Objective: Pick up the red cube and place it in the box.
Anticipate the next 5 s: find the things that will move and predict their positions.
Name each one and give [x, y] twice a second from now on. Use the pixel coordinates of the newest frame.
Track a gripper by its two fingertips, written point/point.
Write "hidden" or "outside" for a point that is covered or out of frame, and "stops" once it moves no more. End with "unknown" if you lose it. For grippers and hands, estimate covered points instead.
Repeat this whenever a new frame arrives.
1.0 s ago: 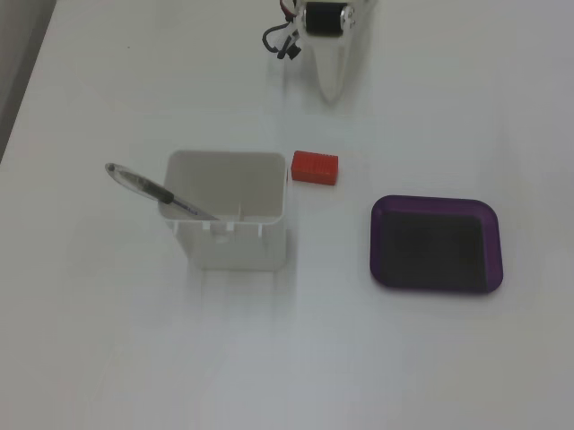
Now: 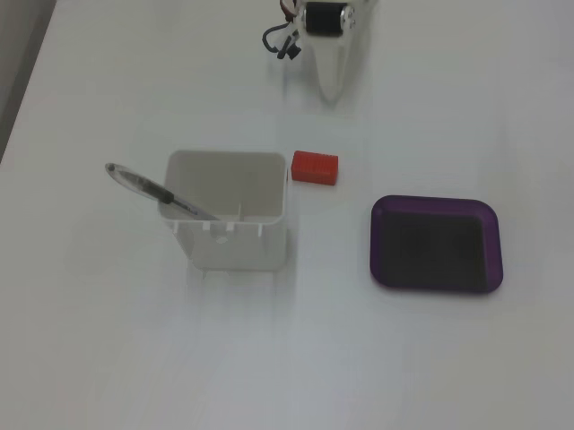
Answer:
gripper: [327, 85]/[327, 85] [327, 85]/[327, 85] [327, 85]/[327, 85] [327, 85]/[327, 85] [334, 85]/[334, 85] [382, 89]/[382, 89] [352, 91]/[351, 96] [348, 114]/[343, 145] [322, 136]/[316, 169] [315, 147]/[307, 178] [314, 150]/[308, 172]

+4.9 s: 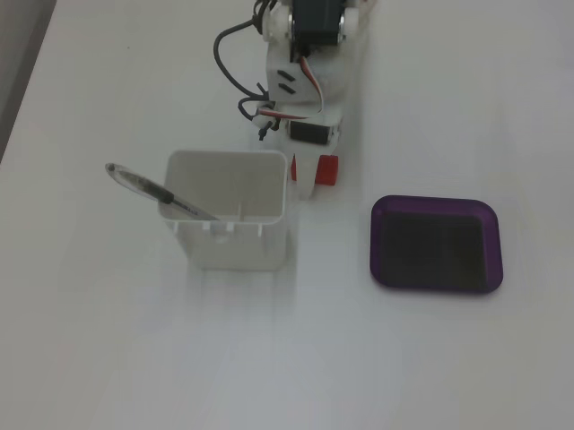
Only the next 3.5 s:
red cube: [315, 168] [348, 141] [435, 109] [492, 143] [438, 211] [427, 216] stops
gripper: [314, 150]/[306, 179] [334, 136]/[333, 142] [446, 73]/[450, 77] [480, 146]/[482, 152] [431, 204]/[431, 211] [424, 208]/[424, 214] [421, 205]/[420, 226] [436, 110]/[442, 129]

